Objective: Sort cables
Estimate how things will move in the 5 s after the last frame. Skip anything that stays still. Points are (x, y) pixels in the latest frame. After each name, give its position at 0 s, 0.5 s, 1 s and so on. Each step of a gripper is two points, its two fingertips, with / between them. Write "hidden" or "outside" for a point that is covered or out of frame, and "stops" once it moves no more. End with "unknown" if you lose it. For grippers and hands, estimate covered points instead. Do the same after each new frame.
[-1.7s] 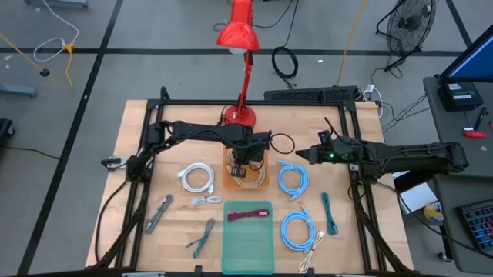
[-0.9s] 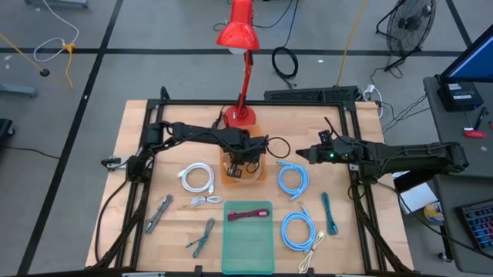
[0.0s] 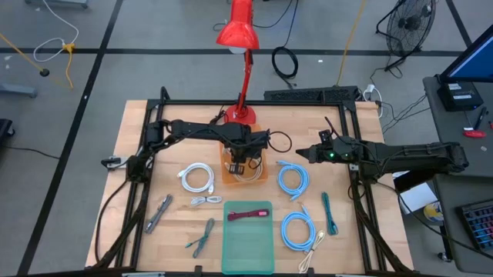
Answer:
robot's left gripper: (241, 153)/(241, 157) (244, 162)/(242, 171) (251, 174)/(251, 174) (251, 183)/(251, 183) (248, 189)/(248, 189) (237, 184)/(237, 184) (229, 183)/(229, 183) (242, 174)/(242, 174) (225, 146)/(226, 147) (203, 146)/(205, 149) (194, 172)/(197, 175)
robot's right gripper: (296, 151)/(296, 151) (296, 151)/(296, 151) (296, 151)/(296, 151) (295, 155)/(295, 155) (294, 157)/(294, 157) (294, 157)/(294, 157) (294, 157)/(294, 157) (294, 157)/(294, 157) (293, 162)/(294, 162) (294, 169)/(294, 169) (295, 170)/(295, 169)

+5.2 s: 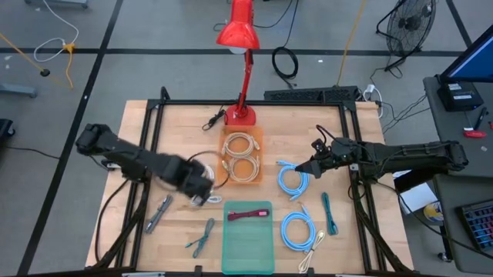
gray bundled cable: (159, 214) (159, 214) (159, 214) (162, 213) (184, 211) (226, 203) (245, 204) (248, 208) (249, 212) (246, 212) (246, 218)
robot's left gripper: (188, 188)/(191, 190) (164, 205)/(170, 208) (155, 209)/(166, 214) (160, 211)/(160, 211) (193, 203)/(194, 204) (237, 197)/(237, 197) (252, 205)/(252, 206) (252, 208)/(252, 209) (256, 214)/(256, 214) (249, 211)/(249, 211) (248, 207)/(248, 212)
robot's right gripper: (295, 169)/(295, 169) (294, 164)/(295, 164) (294, 164)/(295, 164) (294, 164)/(295, 163) (294, 163)/(294, 162) (294, 158)/(294, 158) stops

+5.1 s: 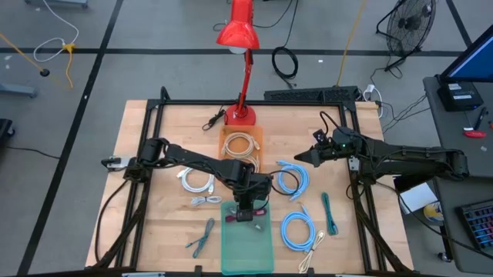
robot's left gripper: (248, 207)/(249, 212) (247, 212)/(247, 218) (249, 208)/(247, 216) (245, 220)/(242, 228) (243, 219)/(240, 226) (241, 217)/(241, 217) (239, 225)/(239, 225) (244, 233)/(244, 233) (251, 228)/(251, 228) (249, 223)/(249, 224) (251, 222)/(252, 229)

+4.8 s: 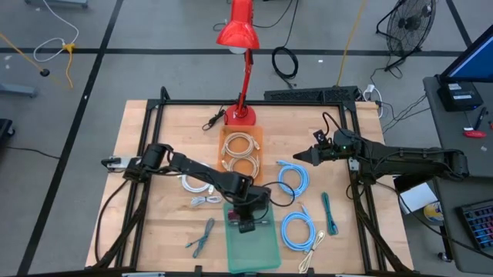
robot's left gripper: (247, 219)/(248, 226) (248, 225)/(248, 226) (239, 209)/(239, 209) (218, 180)/(218, 180) (212, 153)/(213, 153) (204, 160)/(204, 160) (204, 152)/(204, 152) stops
robot's right gripper: (293, 156)/(293, 156) (293, 156)/(293, 156) (293, 156)/(293, 156) (293, 156)/(293, 156) (293, 156)/(293, 155) (294, 154)/(294, 154) (303, 161)/(304, 161) (295, 166)/(299, 165) (298, 172)/(303, 169) (300, 171)/(305, 168) (294, 171)/(299, 168)

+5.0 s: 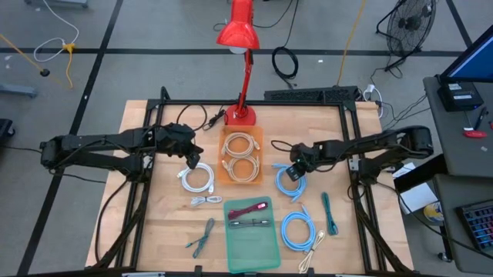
blue coiled cable: (290, 182) (288, 174) (279, 161) (256, 149) (244, 158) (244, 163) stops
robot's right gripper: (294, 171)/(299, 168) (298, 176)/(299, 175) (291, 152)/(291, 152) (265, 144)/(265, 144) (254, 150)/(254, 150) (254, 156)/(254, 155) (252, 158)/(255, 156) (250, 156)/(255, 153) (247, 150)/(251, 145) (249, 158)/(254, 151) (251, 156)/(255, 149)

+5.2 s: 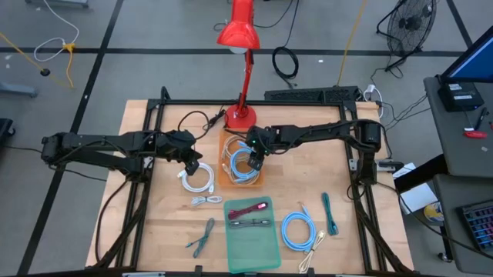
blue coiled cable: (245, 163) (245, 163) (247, 165) (248, 165) (249, 169) (249, 173) (249, 177) stops
robot's right gripper: (251, 156)/(255, 149) (251, 155)/(254, 150) (254, 161)/(254, 159) (254, 153)/(255, 152) (257, 159)/(258, 159) (256, 166)/(258, 165) (253, 169)/(257, 166) (246, 163)/(251, 159) (256, 189)/(256, 189) (258, 189)/(258, 189) (259, 186)/(259, 186)

